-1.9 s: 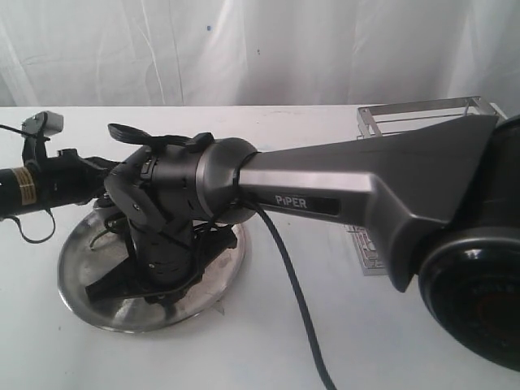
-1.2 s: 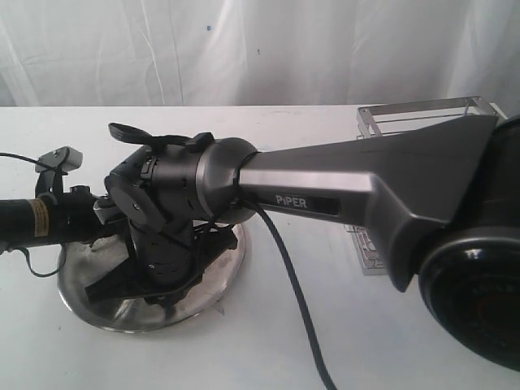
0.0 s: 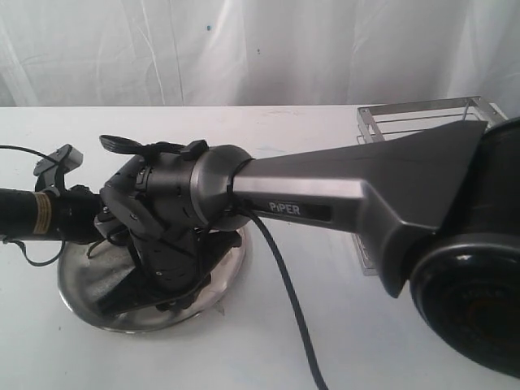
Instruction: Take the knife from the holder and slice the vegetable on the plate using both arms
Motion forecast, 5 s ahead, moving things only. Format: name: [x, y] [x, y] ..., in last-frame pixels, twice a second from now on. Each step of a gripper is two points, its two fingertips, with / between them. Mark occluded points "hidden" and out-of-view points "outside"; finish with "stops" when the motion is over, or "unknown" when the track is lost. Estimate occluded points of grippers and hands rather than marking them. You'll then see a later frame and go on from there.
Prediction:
black-handled knife: hidden hidden hidden hidden [210, 109] [234, 136] [244, 136] [244, 131] [242, 130] stops
small cucumber with stem: [107, 241] [112, 241] [111, 241] [111, 240] [111, 240] [111, 240] [111, 240] [112, 240] [128, 242] [142, 245] [141, 245]
robot's left gripper: [141, 232]/[143, 231] [149, 239]/[151, 238] [145, 232]/[147, 231] [95, 169]/[98, 168] [74, 126]/[76, 125] [84, 199]/[94, 204] [59, 230]/[93, 261] [87, 236]/[118, 264] [107, 249]/[111, 252] [138, 248]/[141, 253] [129, 244]/[132, 248]
robot's right gripper: [176, 304]/[190, 295] [195, 310]/[209, 300] [198, 311]/[213, 300] [211, 302]/[224, 293] [237, 176]/[252, 166] [271, 189]/[285, 181] [284, 194]/[297, 187] [274, 190]/[287, 183] [271, 191]/[284, 184] [271, 190]/[284, 184] [266, 191]/[280, 185]

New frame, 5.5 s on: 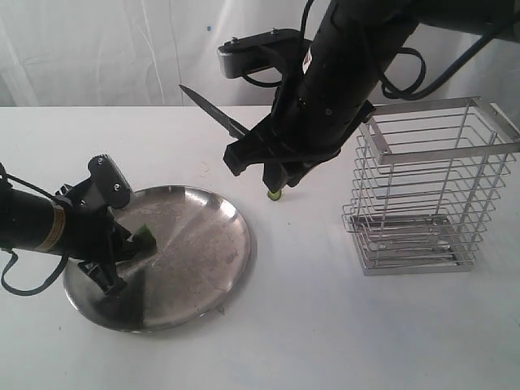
black-handled knife: [238, 129] [238, 130] [164, 233] hidden hidden hidden hidden [164, 253] [165, 248] hidden hidden
robot's left gripper: [126, 238]/[140, 254] [118, 209]/[142, 233] [16, 159]/[19, 159] [108, 190]/[110, 189] [97, 184]/[100, 183] [126, 191]/[128, 190] [140, 207]/[142, 206] [135, 212]/[137, 211] [146, 205]/[148, 204] stops
robot's right gripper: [266, 191]/[280, 185] [266, 192]/[279, 186] [198, 288]/[213, 278] [182, 296]/[197, 287] [185, 309]/[199, 301] [179, 304]/[194, 297] [179, 305]/[194, 297] [177, 301]/[192, 293] [182, 292]/[196, 284] [182, 286]/[196, 277] [162, 299]/[178, 292]

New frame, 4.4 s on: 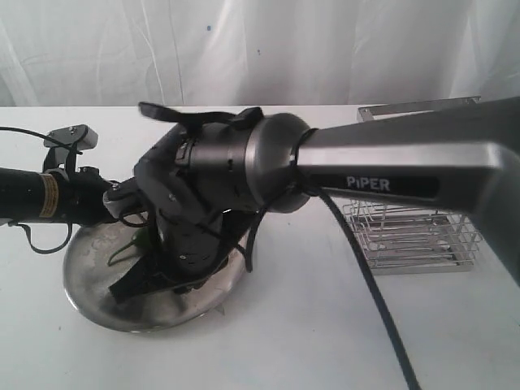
round steel plate: [157, 259] [157, 259] [157, 259] [157, 259] [157, 259] [157, 259] [158, 258] [162, 257] [166, 257] [170, 255] [170, 255]
robot's left gripper: [145, 204]/[147, 204] [144, 203]/[146, 203] [145, 202]/[147, 201] [143, 203]/[145, 202] [143, 203]/[145, 202] [136, 213]/[138, 213] [143, 228]/[145, 227] [149, 226]/[151, 225] [157, 221]/[158, 220] [161, 221]/[163, 220] [172, 220]/[174, 220]
robot's right gripper: [185, 288]/[198, 279] [166, 298]/[182, 290] [159, 298]/[175, 290] [150, 302]/[167, 296] [149, 299]/[166, 293] [149, 300]/[166, 293] [161, 328]/[176, 321] [164, 330]/[180, 323] [174, 336]/[189, 328] stops

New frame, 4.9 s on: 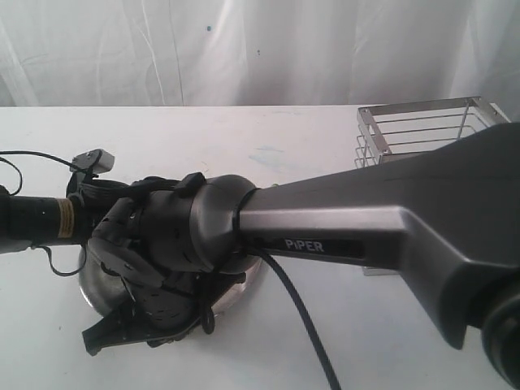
round steel plate: [171, 255] [170, 255] [169, 256] [169, 256] [169, 256] [170, 256] [172, 256] [175, 256] [181, 256] [172, 266] [165, 271]
robot's left gripper: [172, 220]/[174, 220] [163, 217]/[165, 217] [150, 227]/[152, 226] [150, 221]/[152, 221] [137, 233]/[139, 233] [139, 236]/[141, 236] [143, 216]/[145, 215] [154, 228]/[156, 227] [167, 236]/[168, 235] [176, 218]/[177, 218] [155, 227]/[157, 227]
robot's right gripper: [171, 337]/[187, 329] [171, 337]/[187, 328] [171, 336]/[186, 328] [186, 338]/[201, 328] [187, 339]/[201, 329] [188, 339]/[202, 329] [188, 339]/[203, 330] [193, 342]/[208, 332] [206, 355]/[221, 343] outside/[207, 382] outside

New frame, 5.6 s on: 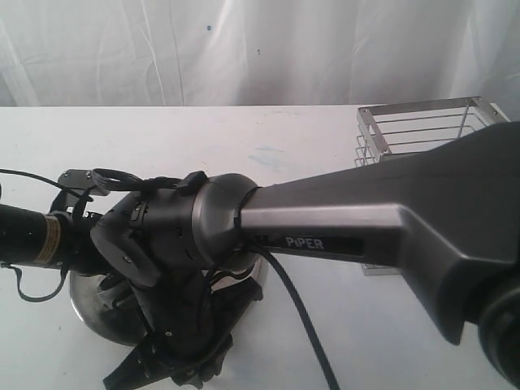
robot's left gripper: [147, 260]/[149, 260] [154, 264]/[156, 264] [151, 219]/[153, 219] [98, 194]/[100, 194] [94, 192]/[97, 192] [97, 197]/[100, 197] [114, 217]/[117, 217] [122, 222]/[124, 221] [124, 222]/[127, 222] stops
robot's right gripper: [201, 385]/[216, 372] [206, 381]/[221, 369] [222, 385]/[236, 372] [226, 340]/[240, 328] [204, 348]/[221, 338] [196, 380]/[212, 370] outside/[206, 381] [192, 383]/[209, 373] [188, 376]/[204, 366] [175, 372]/[191, 362] [185, 368]/[199, 356]

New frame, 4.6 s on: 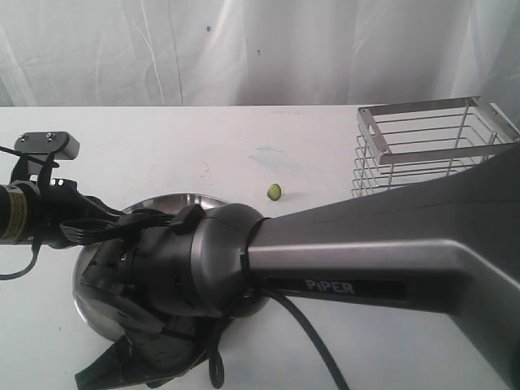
robot's left gripper: [125, 223]/[128, 222] [128, 222]/[131, 222] [128, 216]/[131, 216] [128, 215]/[131, 215] [131, 235]/[134, 235] [138, 240]/[141, 239] [138, 258]/[140, 258] [107, 172]/[109, 171] [7, 184]/[11, 183] [16, 183]/[19, 182] outside
robot's right gripper: [172, 371]/[189, 361] [200, 365]/[215, 353] [203, 354]/[217, 341] [197, 351]/[210, 338] [200, 343]/[213, 331] [200, 341]/[213, 329] [201, 340]/[214, 328] [202, 335]/[215, 323] [221, 271]/[235, 262] [210, 269]/[230, 256] [304, 113]/[305, 113]

